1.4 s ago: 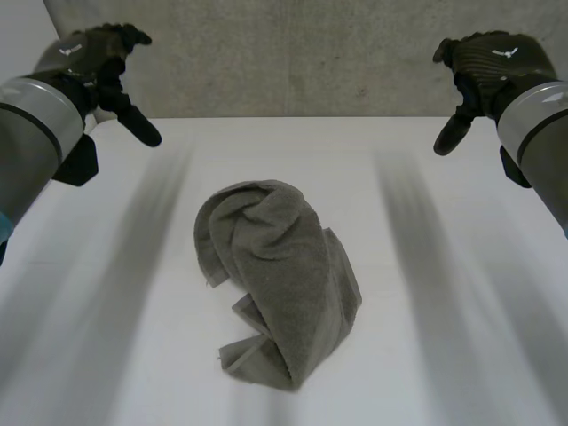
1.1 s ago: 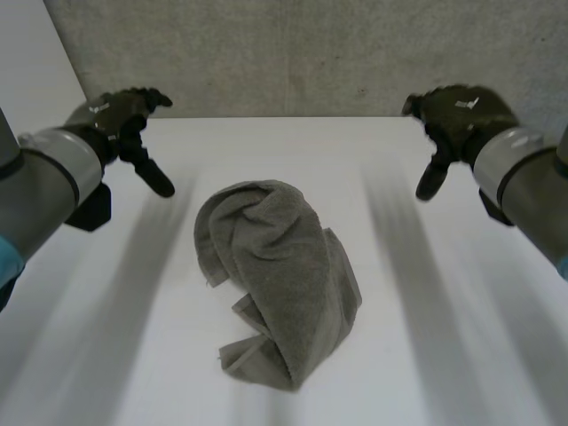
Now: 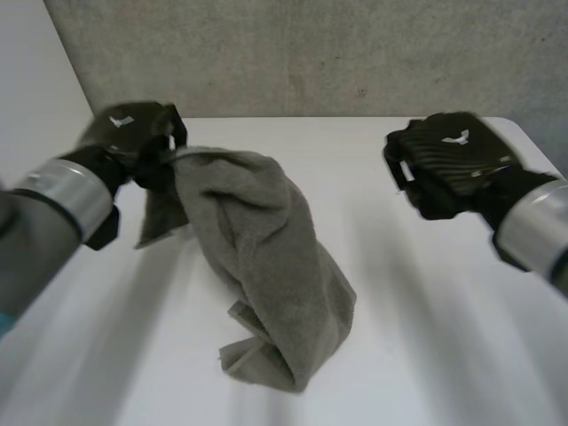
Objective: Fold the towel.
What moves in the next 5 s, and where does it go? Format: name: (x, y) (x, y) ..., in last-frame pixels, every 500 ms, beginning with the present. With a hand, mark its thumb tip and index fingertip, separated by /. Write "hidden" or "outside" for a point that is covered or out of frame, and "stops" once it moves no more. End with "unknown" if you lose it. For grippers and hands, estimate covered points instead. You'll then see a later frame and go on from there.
gray towel: (264, 262) (252, 270) (240, 278) (228, 275) (273, 266) (301, 260) (297, 257) (297, 257) (296, 257) (296, 253) (308, 247)
left hand: (167, 165)/(182, 146) (164, 202)/(181, 157) (162, 238)/(180, 168) (186, 304)/(214, 212) (215, 333)/(247, 245) (222, 335)/(252, 261) (233, 358)/(257, 305) (242, 359)/(262, 309) (242, 361)/(262, 302) (245, 364)/(268, 299) (248, 355)/(267, 301)
right hand: (421, 206)/(401, 186) (391, 262)/(363, 225) (361, 318)/(325, 264) (348, 308)/(319, 264) (395, 217)/(378, 197) (432, 194)/(414, 148) (439, 258)/(404, 193) (459, 280)/(425, 233) (454, 268)/(426, 231) (458, 230)/(443, 196) (498, 176)/(487, 144)

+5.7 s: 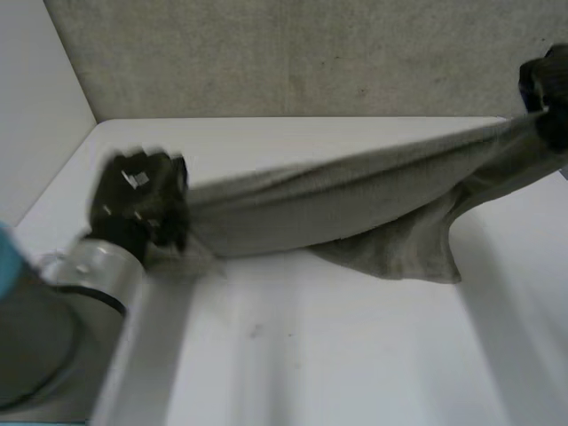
gray towel: (364, 209) (290, 246) (262, 58) (254, 180) (256, 212) (261, 220) (266, 221) (270, 229) (284, 247) (309, 246) (314, 239)
left hand: (179, 244)/(184, 200) (154, 226)/(164, 197) outside (161, 245)/(169, 217) (150, 274)/(167, 225) (137, 310)/(163, 235) (115, 296)/(130, 227) (96, 282)/(110, 239) (77, 282)/(97, 259) (107, 241)/(122, 220) (141, 214)/(152, 175)
right hand: (548, 135)/(532, 110) (476, 200)/(451, 181) outside (414, 248)/(383, 215) (428, 262)/(402, 227) (447, 278)/(424, 242) (458, 281)/(437, 244) (472, 282)/(448, 245) (516, 261)/(488, 234) (506, 217)/(483, 198) (472, 198)/(451, 165)

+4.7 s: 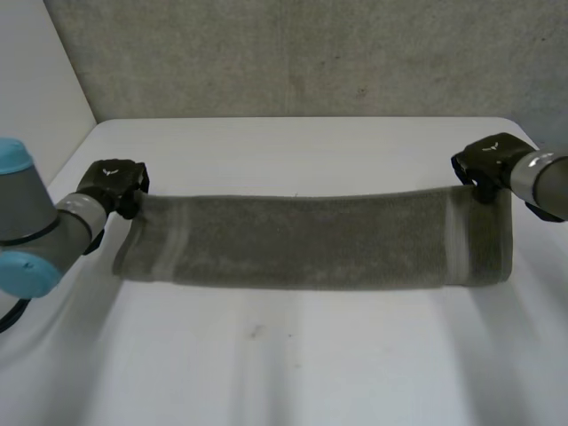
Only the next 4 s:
gray towel: (319, 241) (310, 239) (305, 238) (305, 238) (373, 241) (346, 245) (323, 248) (305, 243) (288, 238)
left hand: (133, 213)/(145, 190) (147, 215)/(157, 165) (145, 219)/(157, 146) (150, 235)/(154, 153) (151, 240)/(154, 157) (152, 242)/(156, 159) (154, 244)/(158, 159) (164, 207)/(166, 113) (175, 169)/(173, 66)
right hand: (482, 197)/(463, 180) (465, 198)/(442, 154) (477, 202)/(452, 136) (477, 271)/(457, 222) (564, 233)/(552, 195) (411, 244)/(384, 196) (325, 256)/(287, 199) (306, 259)/(277, 214) (241, 259)/(218, 227)

